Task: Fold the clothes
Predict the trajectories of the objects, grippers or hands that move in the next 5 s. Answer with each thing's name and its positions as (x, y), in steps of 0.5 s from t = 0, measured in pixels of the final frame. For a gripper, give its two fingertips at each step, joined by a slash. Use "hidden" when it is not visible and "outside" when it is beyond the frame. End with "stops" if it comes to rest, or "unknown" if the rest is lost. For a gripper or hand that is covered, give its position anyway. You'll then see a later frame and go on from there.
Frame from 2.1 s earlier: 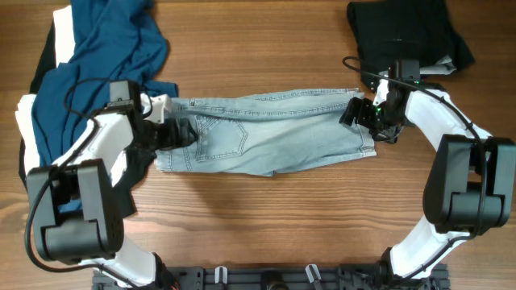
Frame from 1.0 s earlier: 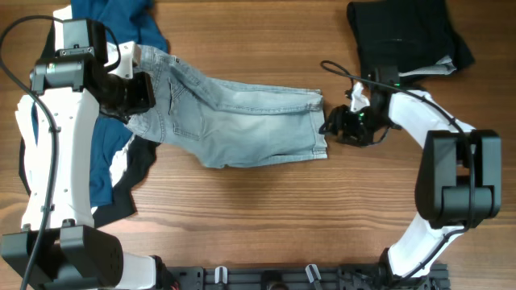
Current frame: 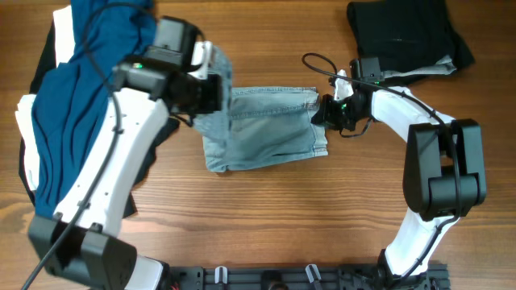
light blue denim shorts: (258, 122) (267, 123) (276, 124) (276, 124) (276, 124) (276, 124) (266, 126) (253, 122) (289, 73) (326, 24) (381, 12)
robot's left gripper: (217, 100)/(219, 100) (279, 112)/(280, 111) (285, 116)/(321, 111) (212, 86)/(248, 70) (165, 93)/(203, 76) (163, 93)/(202, 76) (161, 94)/(200, 77) stops
robot's right gripper: (314, 118)/(315, 118) (315, 114)/(315, 115) (317, 109)/(323, 112) (312, 100)/(339, 109) (292, 116)/(324, 118) (301, 118)/(336, 120) (293, 116)/(322, 118) (276, 118)/(277, 118) (293, 78)/(295, 79) outside outside

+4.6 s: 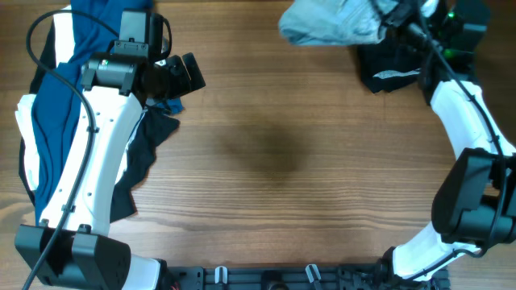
light blue denim shorts: (335, 18) (392, 11) (416, 19) (417, 32) (418, 38) (420, 41) stops
robot's right gripper: outside outside (444, 4)/(444, 7) (433, 29)/(438, 61) outside/(509, 0) (414, 29)/(445, 42) (432, 2)/(471, 13) outside (436, 39)/(499, 33) (375, 132)/(422, 126) (365, 149)/(408, 145)

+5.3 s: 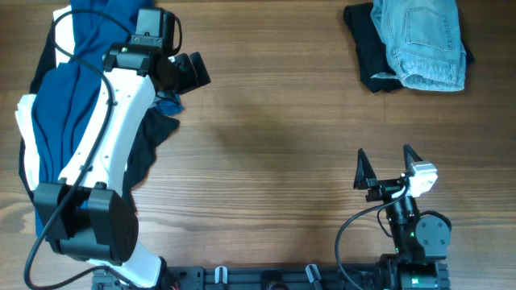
robot's left gripper: (165, 92)/(203, 76) (165, 92)/(203, 76) (160, 88)/(199, 73) (104, 87)/(148, 67) (114, 138)/(153, 129) (113, 146)/(152, 141) (123, 151)/(159, 144) (131, 158)/(167, 150) stops

